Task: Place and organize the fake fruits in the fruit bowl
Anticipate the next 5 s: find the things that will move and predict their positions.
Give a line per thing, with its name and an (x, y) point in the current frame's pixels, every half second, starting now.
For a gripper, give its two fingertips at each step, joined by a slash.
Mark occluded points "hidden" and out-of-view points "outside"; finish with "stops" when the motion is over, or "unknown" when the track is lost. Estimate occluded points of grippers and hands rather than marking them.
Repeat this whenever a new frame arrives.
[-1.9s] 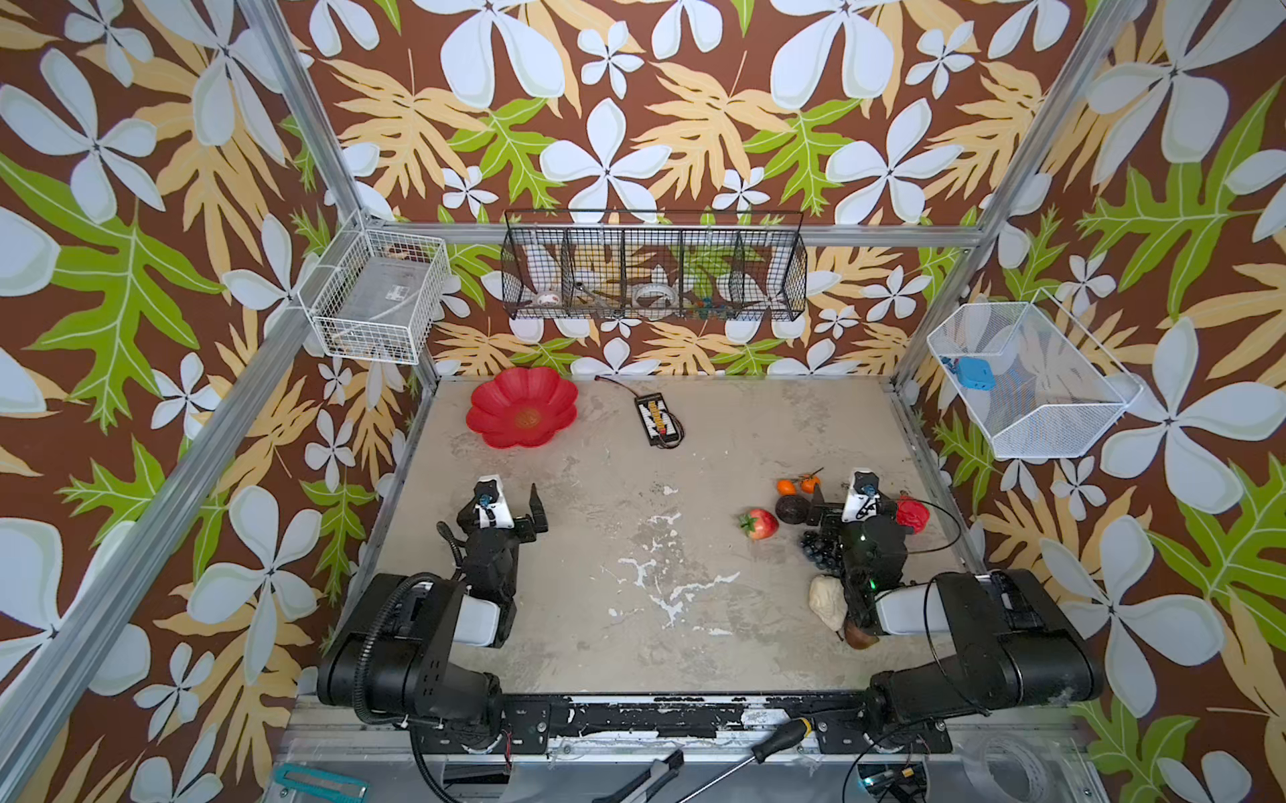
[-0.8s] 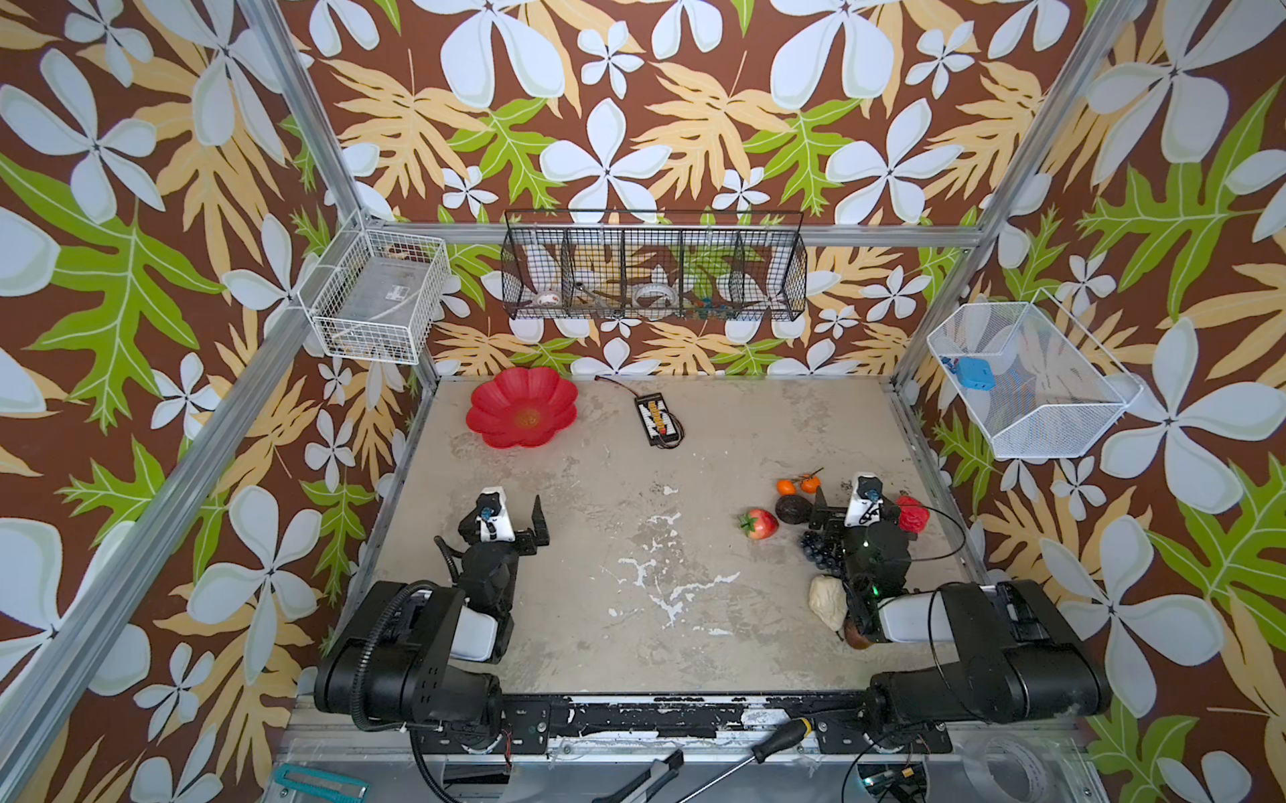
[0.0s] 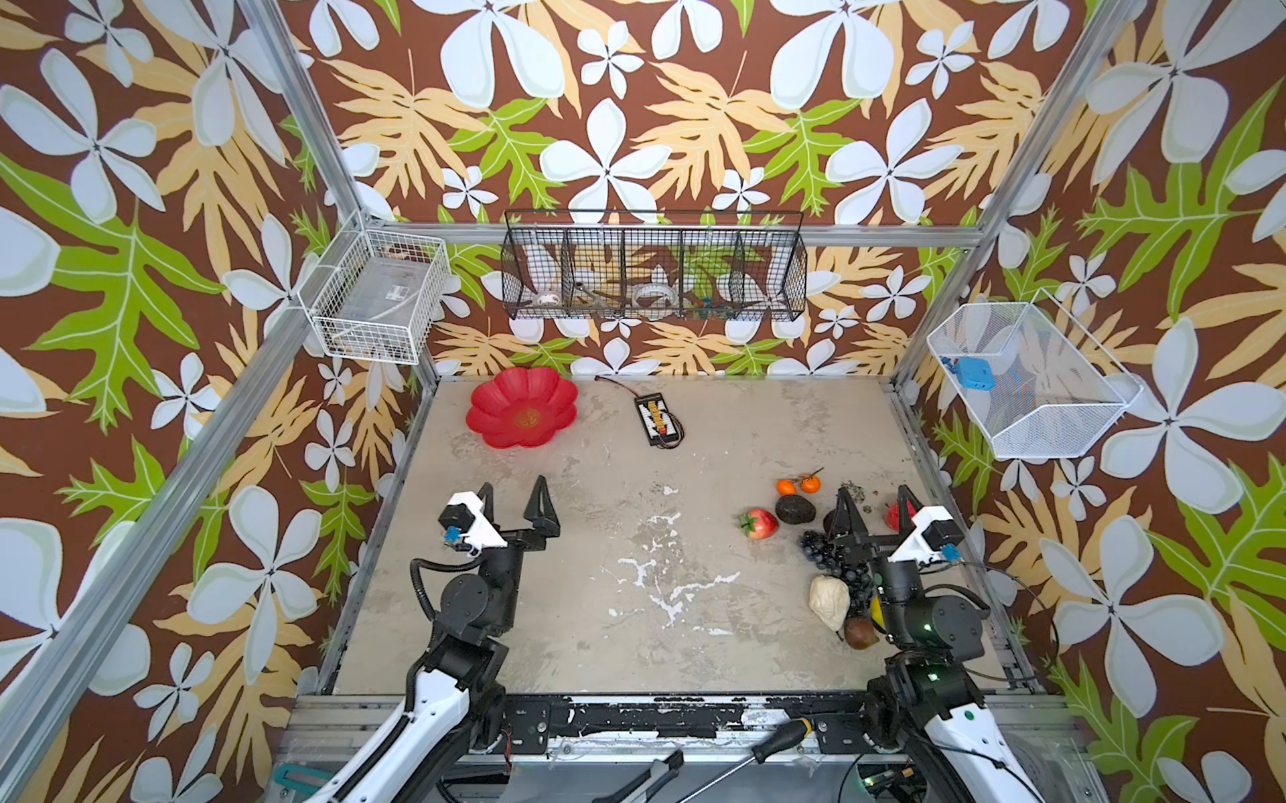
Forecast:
red flower-shaped bowl: (522, 408) (522, 408) (522, 408) (522, 408) (521, 406) (519, 406) (518, 406) (516, 412) (549, 446) (617, 503) (649, 535)
robot's left gripper: (489, 484)/(539, 477) (504, 544)/(539, 519) (538, 479)/(584, 457) (551, 412)/(597, 410) (555, 410)/(585, 417) (563, 411)/(582, 418) (569, 414)/(577, 417) (573, 415)/(575, 416) (603, 460)/(605, 460) (676, 534)/(678, 536) (695, 594)/(697, 596)
robot's right gripper: (843, 488)/(899, 487) (832, 495)/(878, 504) (819, 506)/(867, 516) (821, 513)/(869, 523) (822, 514)/(869, 523) (819, 515)/(865, 525) (815, 515)/(861, 525) (815, 515)/(861, 525) (813, 516)/(859, 526) (820, 506)/(867, 517) (820, 507)/(868, 519)

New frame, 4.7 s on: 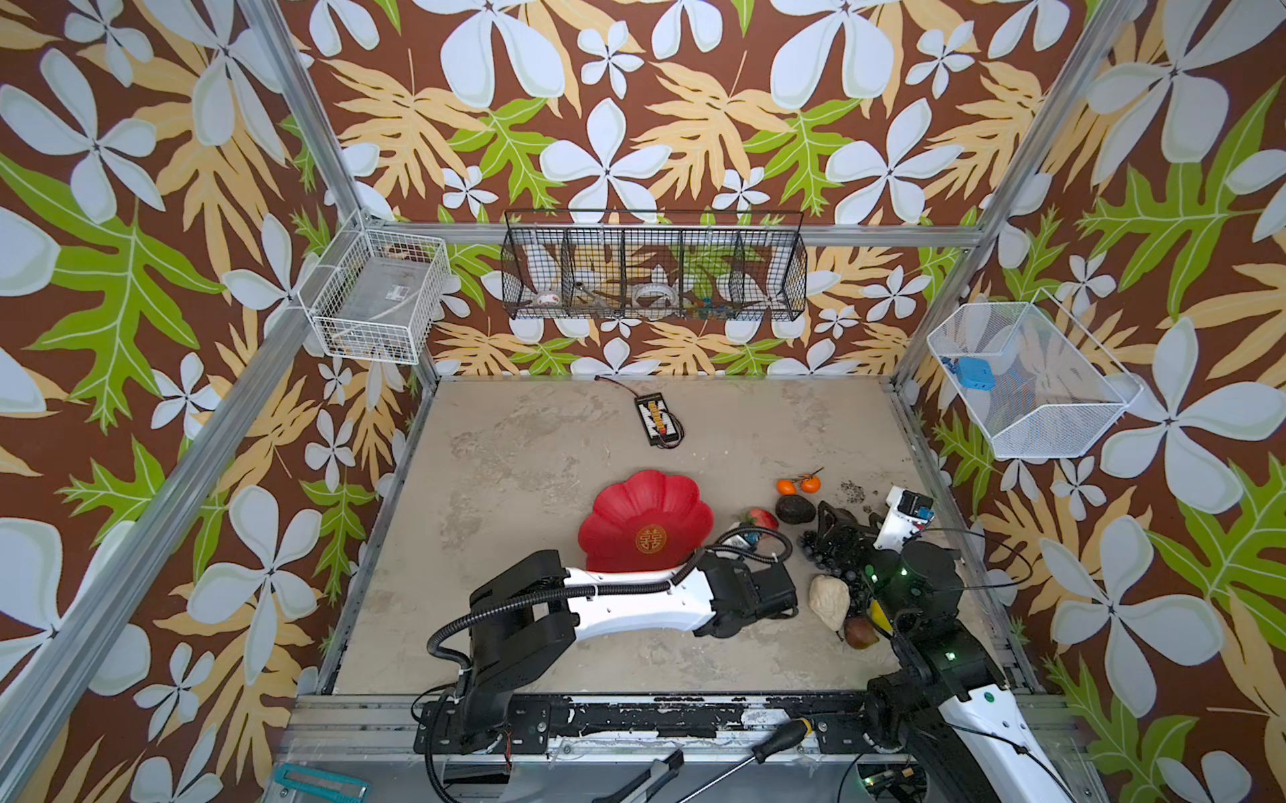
red flower-shaped bowl: (645, 526) (651, 541) (657, 556) stops
red strawberry with green top: (758, 524) (758, 524) (758, 524) (758, 524) (758, 524) (758, 524) hidden hidden hidden hidden (733, 500)
robot's left gripper: (694, 563)/(696, 565) (700, 603)/(702, 606) (701, 597)/(720, 621) (617, 535)/(669, 550) (548, 546)/(595, 542) (540, 556)/(587, 554) (549, 556)/(597, 560) (553, 557)/(602, 563) stops
robot's right gripper: (820, 505)/(867, 516) (820, 507)/(868, 518) (820, 503)/(868, 514) (795, 508)/(840, 515) (756, 537)/(798, 535) (754, 542)/(784, 538) (755, 541)/(781, 536) (745, 515)/(772, 510) (737, 513)/(771, 505) (735, 508)/(761, 502) (719, 514)/(743, 505)

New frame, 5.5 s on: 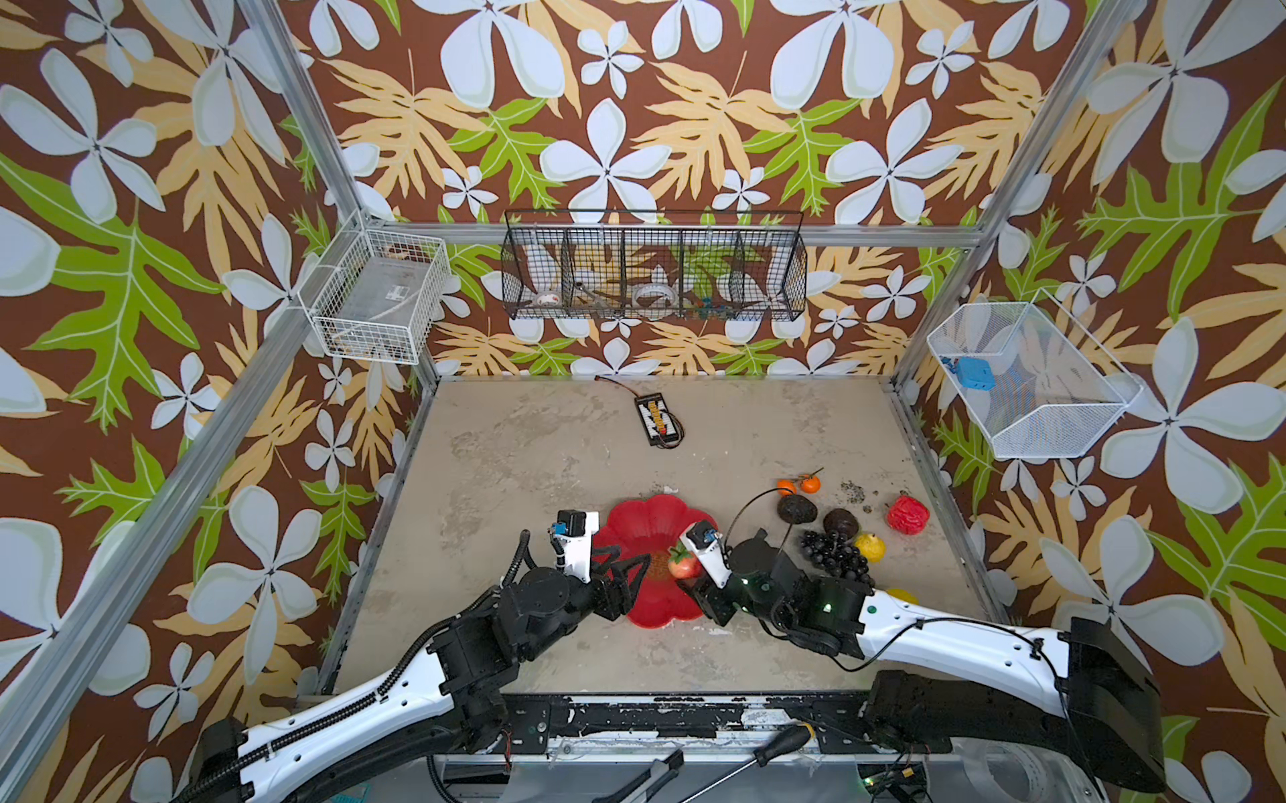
red strawberry with green top: (683, 562) (670, 574) (659, 584) (659, 584) (658, 584) (657, 584) (639, 560) (629, 554) (622, 554) stops
robot's left gripper: (621, 548)/(649, 557) (646, 561)/(659, 566) (644, 565)/(655, 568) (644, 566)/(654, 569) (646, 567)/(651, 568) (648, 568)/(650, 569) (638, 549)/(640, 549) (607, 523)/(609, 523) (604, 532)/(606, 532) stops
robot's right gripper: (678, 582)/(696, 561) (656, 601)/(673, 577) (655, 602)/(672, 578) (656, 600)/(674, 576) (655, 602)/(673, 578) (655, 602)/(673, 578) (657, 597)/(690, 560) (689, 591)/(729, 560) (690, 589)/(730, 560) (693, 587)/(734, 558) (707, 570)/(753, 548)

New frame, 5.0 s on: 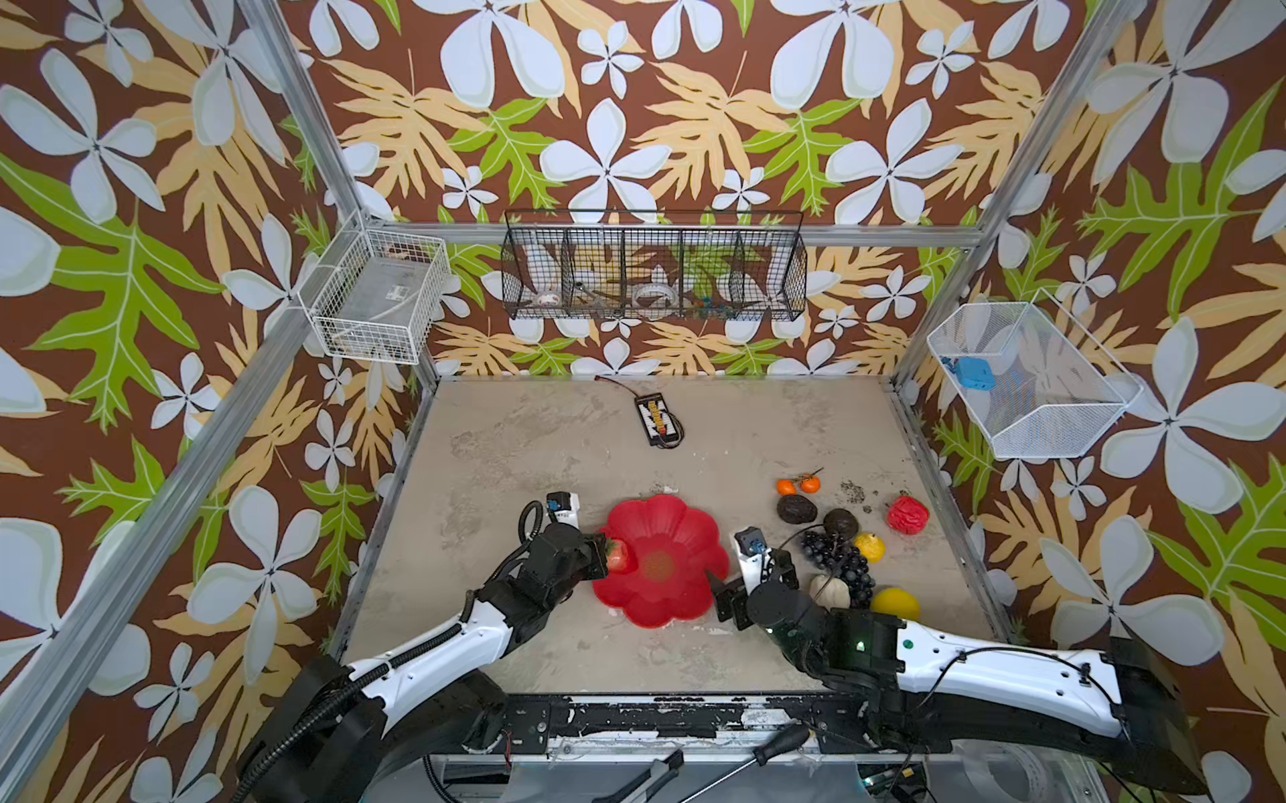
beige pear: (828, 600) hidden hidden hidden hidden hidden hidden hidden (784, 568) (754, 548) (745, 536)
robot's left gripper: (595, 536)/(604, 535) (579, 533)/(600, 529) (558, 559)/(589, 555) (557, 556)/(589, 553) (555, 554)/(587, 552) (553, 553)/(585, 550) (552, 553)/(585, 550) (552, 554)/(585, 550) (568, 553)/(600, 553) (648, 551)/(674, 569) (698, 560)/(715, 578)
robot's right gripper: (707, 570)/(753, 548) (756, 525)/(809, 521) (797, 557)/(852, 576) (802, 582)/(854, 601) (785, 585)/(831, 601) (788, 586)/(834, 597) (788, 582)/(830, 591) (789, 584)/(825, 592) (775, 553)/(808, 565) (740, 518)/(753, 539) (744, 504)/(745, 528)

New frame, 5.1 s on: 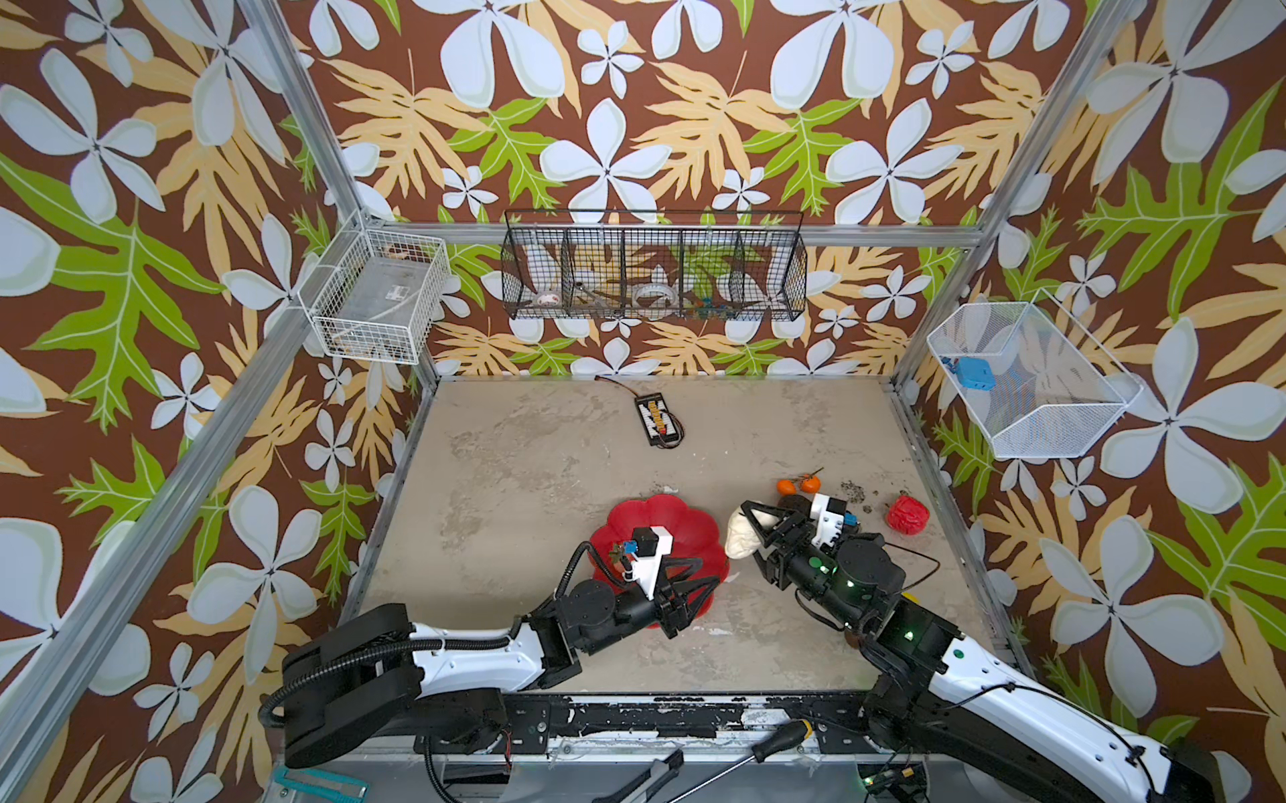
beige pear: (743, 534) (743, 536) (743, 536) (741, 534) (726, 532) (686, 534) (666, 535) (662, 536) stops
robot's left gripper: (702, 560)/(718, 577) (720, 561)/(730, 573) (726, 561)/(730, 565) (724, 561)/(726, 562) (703, 552)/(705, 553) (662, 548)/(664, 550) (649, 541)/(652, 543) (639, 537)/(642, 538) (629, 527)/(633, 530) (622, 518)/(627, 522) (619, 511)/(626, 516)
robot's right gripper: (744, 505)/(744, 529) (744, 508)/(742, 532) (745, 510)/(742, 533) (744, 506)/(742, 534) (774, 513)/(804, 535) (791, 555)/(834, 569) (788, 562)/(832, 573) stops

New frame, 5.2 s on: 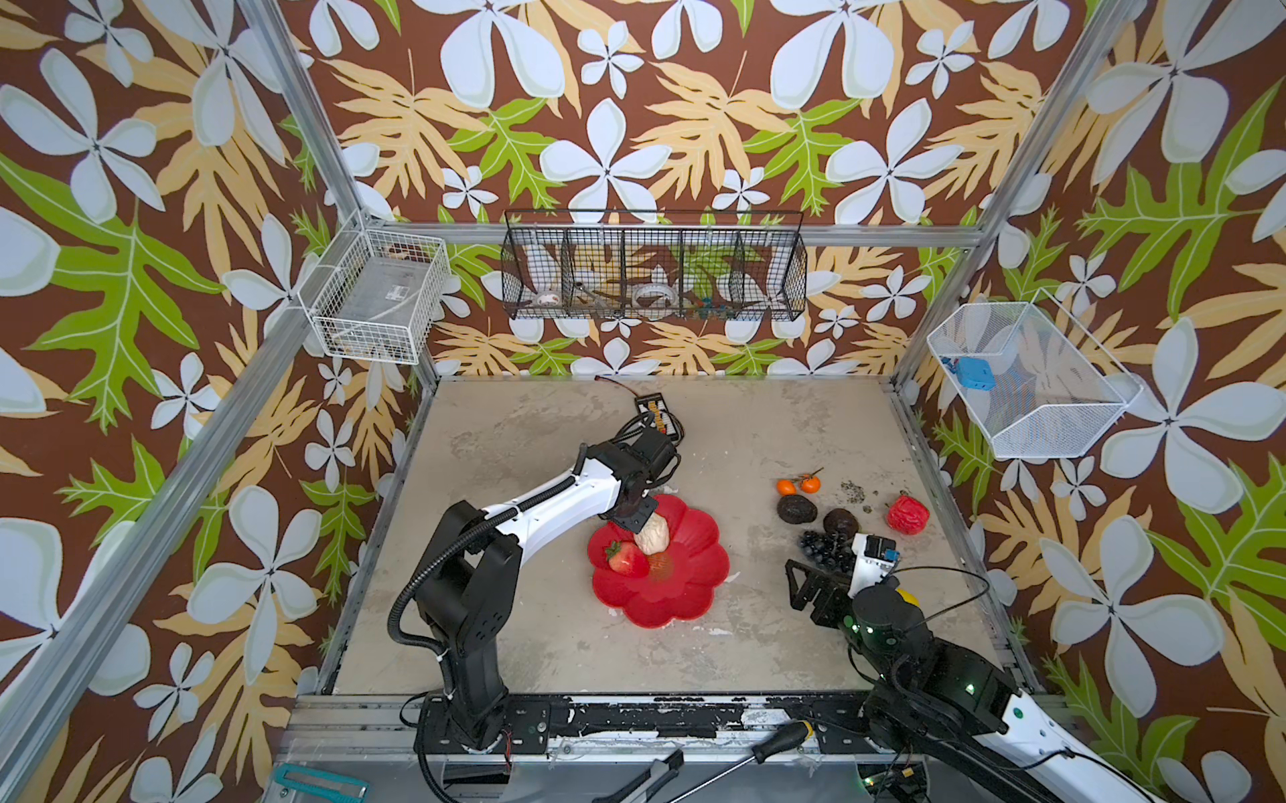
dark avocado: (796, 510) (796, 510) (796, 510) (796, 510) hidden hidden hidden hidden (774, 508) (739, 531) (713, 548)
robot's left gripper: (619, 509)/(629, 515) (605, 497)/(627, 503) (561, 534)/(591, 536) (557, 548)/(591, 552) (556, 545)/(591, 551) (556, 545)/(591, 551) (556, 546)/(591, 551) (556, 546)/(591, 551) (557, 547)/(592, 552) (592, 547)/(624, 549) (642, 549)/(666, 554)
robot's right gripper: (786, 564)/(831, 575) (797, 541)/(846, 555) (807, 516)/(855, 533) (778, 507)/(821, 525) (769, 499)/(812, 518) (765, 491)/(806, 507) (776, 508)/(813, 519) (776, 505)/(804, 512) (766, 503)/(792, 507) (719, 540)/(743, 532) (684, 571)/(707, 553)

